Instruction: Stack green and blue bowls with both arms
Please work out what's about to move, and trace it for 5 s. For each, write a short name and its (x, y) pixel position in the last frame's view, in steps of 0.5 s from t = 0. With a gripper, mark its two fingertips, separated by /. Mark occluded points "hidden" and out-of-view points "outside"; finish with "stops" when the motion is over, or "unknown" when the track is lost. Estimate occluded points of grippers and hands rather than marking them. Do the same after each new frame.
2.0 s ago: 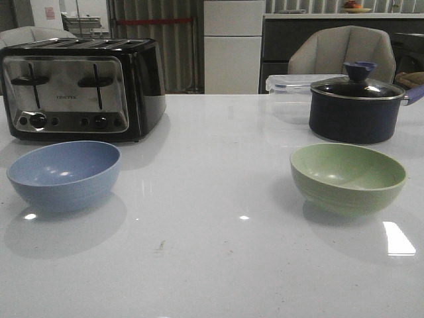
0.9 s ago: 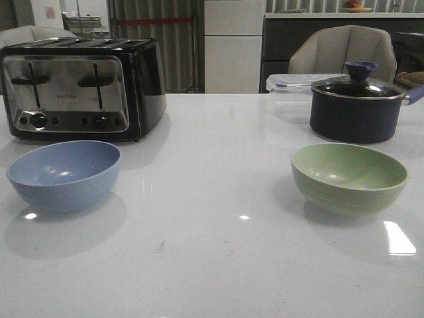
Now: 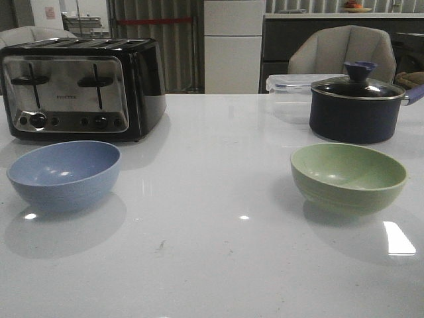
green bowl: (348, 179) (348, 179) (348, 179) (348, 179) (348, 179) (349, 179) (352, 177) (314, 147) (248, 132) (212, 184) (199, 203)
robot's right gripper: outside outside outside outside outside (386, 164)/outside (390, 185)/(407, 189) (377, 147)/(392, 150) (257, 137)/(271, 136) (234, 194)/(246, 192) (226, 183)/(258, 176)

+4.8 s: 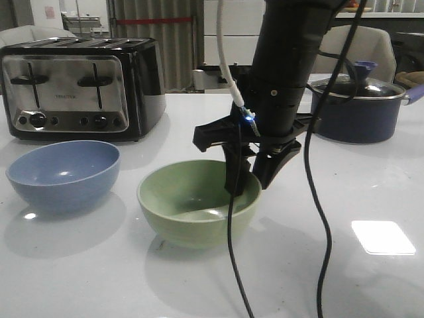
blue bowl: (64, 176) (64, 176) (64, 176) (64, 176) (64, 176) (64, 176) (64, 176) (58, 175) (103, 107) (201, 99) (204, 135)
robot's left gripper: outside outside outside outside outside outside outside/(39, 183) (16, 181)/(26, 181) (60, 106)/(68, 105) (162, 94)/(170, 95) (167, 96)/(175, 97)
robot's right gripper: (233, 197)/(254, 192) (237, 110)/(266, 105) (370, 81)/(400, 71) outside stops

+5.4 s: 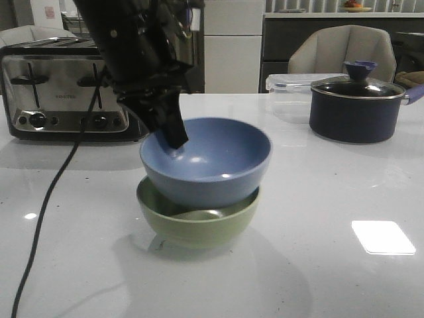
blue bowl: (206, 162) (199, 184) stops
robot's left gripper: (174, 150)/(181, 151) (166, 165)/(191, 172) (150, 76)/(180, 80) (16, 22)/(38, 24) outside outside outside outside outside stops

